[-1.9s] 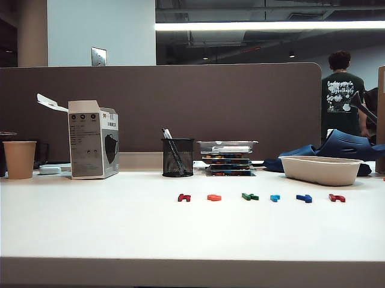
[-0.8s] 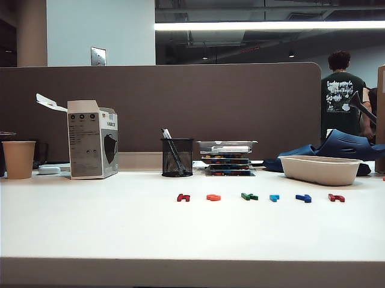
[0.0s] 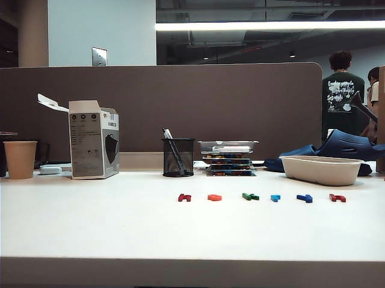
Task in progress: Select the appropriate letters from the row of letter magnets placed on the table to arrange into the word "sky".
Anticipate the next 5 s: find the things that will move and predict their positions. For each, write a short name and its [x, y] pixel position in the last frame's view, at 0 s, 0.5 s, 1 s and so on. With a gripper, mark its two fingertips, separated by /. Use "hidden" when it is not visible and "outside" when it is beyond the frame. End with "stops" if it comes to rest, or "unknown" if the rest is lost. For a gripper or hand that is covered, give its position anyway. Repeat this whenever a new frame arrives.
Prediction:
robot's right gripper: outside outside outside outside outside [266, 29]/[267, 30] [211, 126]/[225, 130] [209, 176]/[223, 177] [210, 194]/[224, 195] [204, 199]/[218, 196] [212, 199]/[221, 198]

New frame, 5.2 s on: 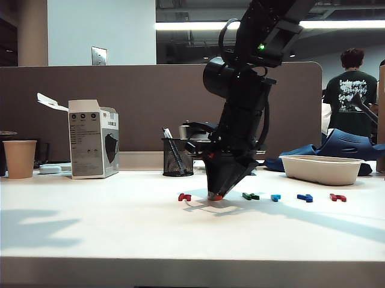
orange letter s: [215, 197] [222, 200] [242, 210] [265, 220] [267, 220] [271, 220] stops
green letter k: [250, 196] [250, 196] [250, 196] [250, 196] [250, 196] [250, 196] [250, 196] [250, 196] [251, 197] [250, 201] [267, 207]
robot's right gripper: [213, 199]/[221, 198] [218, 202]/[227, 201] [241, 214]/[253, 215] [262, 226]/[276, 226] [248, 225]/[279, 226] [245, 178]/[272, 178] [242, 186]/[265, 186] [237, 195]/[259, 195] [245, 197]/[254, 197] [245, 204]/[254, 203] [264, 213]/[274, 211]

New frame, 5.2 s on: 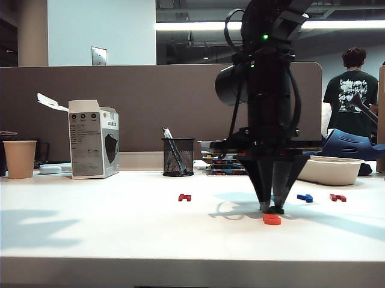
green letter k: [272, 209] [313, 218] stops
dark blue letter y: [304, 198] [304, 198] [304, 198] [304, 198] [304, 198] [304, 198] [304, 198] [304, 198] [306, 198] [310, 198] [314, 197]
robot's right gripper: [271, 214]/[281, 213] [319, 222]/[330, 221] [305, 222]/[319, 222] [296, 195]/[318, 195] [285, 162]/[301, 160] [301, 164]/[309, 162] [297, 186]/[304, 184] [294, 191]/[301, 189] [298, 195]/[304, 192] [303, 198]/[306, 197] [305, 197]/[306, 197]

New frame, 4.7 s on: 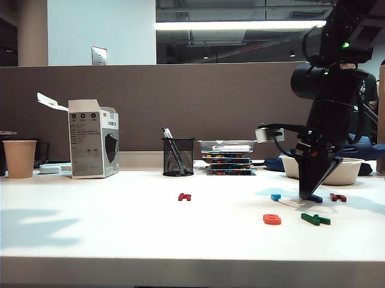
dark blue letter y: [313, 198] [315, 197] [318, 189] [321, 178] [345, 192] [350, 209] [354, 217] [364, 219] [368, 219] stops
robot's right gripper: [304, 198]/[306, 197] [305, 197]/[306, 197] [304, 187]/[305, 187] [311, 181]/[313, 181] [335, 191]/[336, 191] [335, 206]/[336, 206] [342, 216]/[344, 216] [346, 220]/[351, 220] [347, 195]/[352, 195] [370, 194]/[371, 194] [373, 203]/[374, 203]

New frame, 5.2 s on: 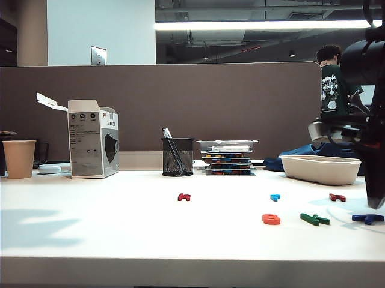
robot's right gripper: [374, 206]/[375, 206] [383, 216]/[384, 216] [382, 218]/[383, 218] outside outside outside outside outside outside outside outside

